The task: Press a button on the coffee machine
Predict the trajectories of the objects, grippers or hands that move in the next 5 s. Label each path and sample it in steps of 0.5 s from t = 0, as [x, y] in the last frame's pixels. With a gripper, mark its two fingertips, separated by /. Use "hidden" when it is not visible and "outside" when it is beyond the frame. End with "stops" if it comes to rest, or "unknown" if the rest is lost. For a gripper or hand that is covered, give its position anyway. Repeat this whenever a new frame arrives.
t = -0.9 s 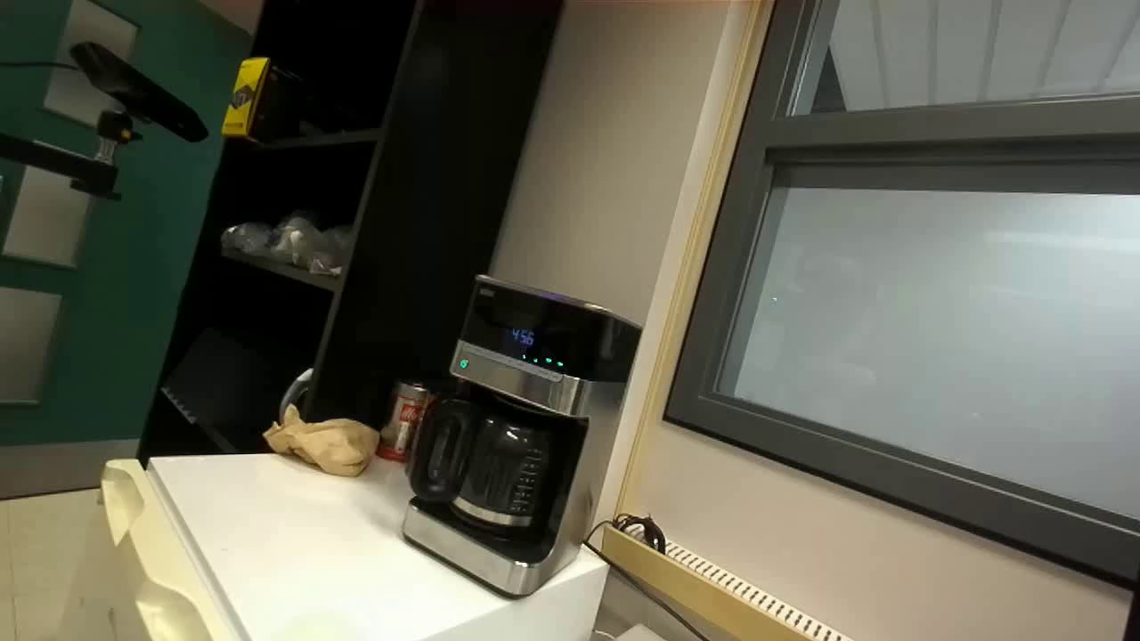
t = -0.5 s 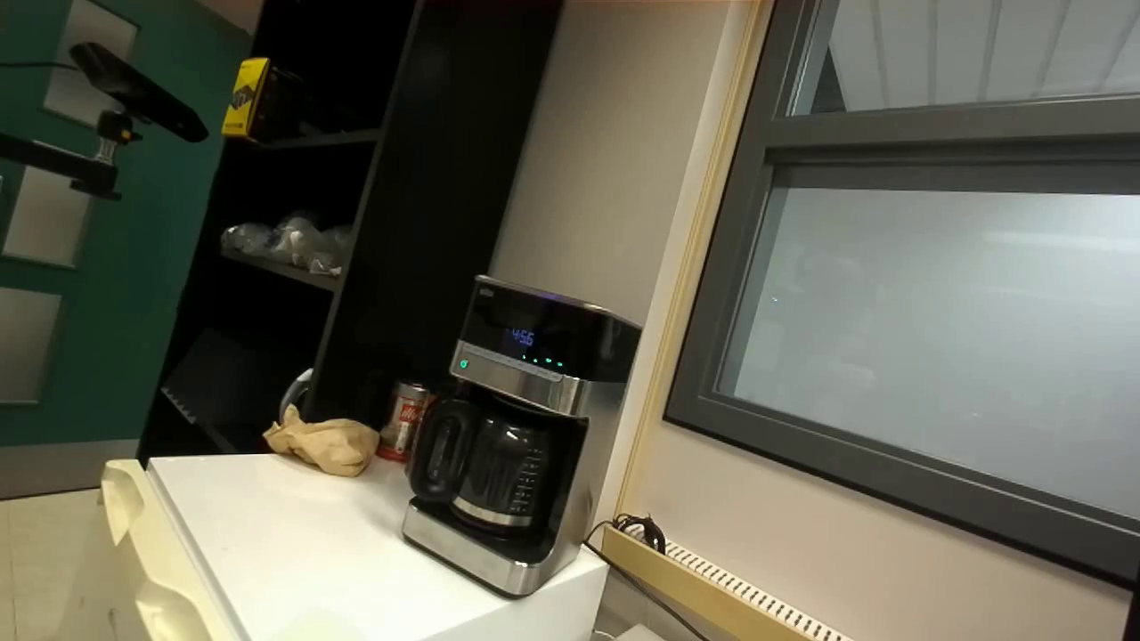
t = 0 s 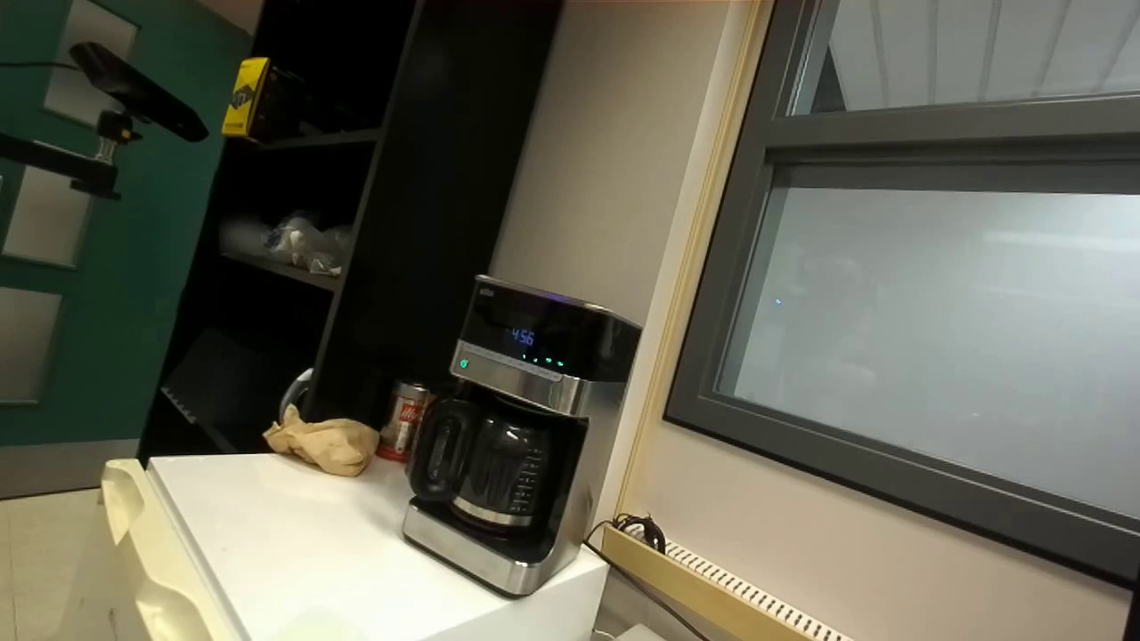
gripper: outside outside/[133, 34] [397, 56]/[276, 122] [503, 119]/[381, 189] [537, 190]/[460, 240] [496, 284]/[485, 290] [488, 323]/[487, 324] [506, 346]/[504, 346] [525, 366]/[524, 366] [533, 374]/[531, 375] [536, 377]/[535, 377]

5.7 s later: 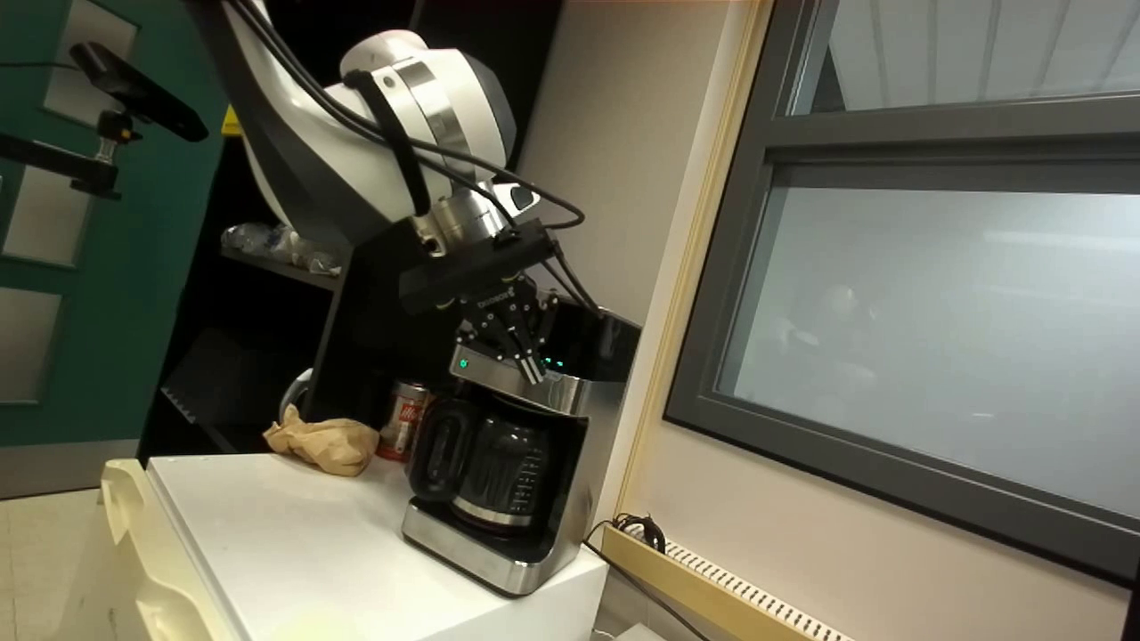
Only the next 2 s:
gripper: [537, 379]/[536, 379] [538, 379]/[537, 379] [538, 379]/[537, 379] [533, 362]/[532, 362] [538, 339]/[537, 339]

